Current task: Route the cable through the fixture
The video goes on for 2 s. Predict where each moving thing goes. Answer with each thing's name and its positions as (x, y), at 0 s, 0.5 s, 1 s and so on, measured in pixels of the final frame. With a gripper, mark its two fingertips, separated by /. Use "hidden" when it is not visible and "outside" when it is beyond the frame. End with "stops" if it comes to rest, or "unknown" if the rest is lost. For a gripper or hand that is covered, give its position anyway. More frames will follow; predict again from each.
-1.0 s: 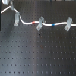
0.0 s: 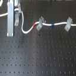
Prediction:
white cable with red and blue bands: (34, 25) (34, 26) (34, 25) (34, 24) (35, 23)
robot gripper: (20, 13)/(20, 11) (17, 16)/(18, 14) (16, 14)/(17, 12) (14, 13)/(15, 11) (11, 14)/(12, 12)

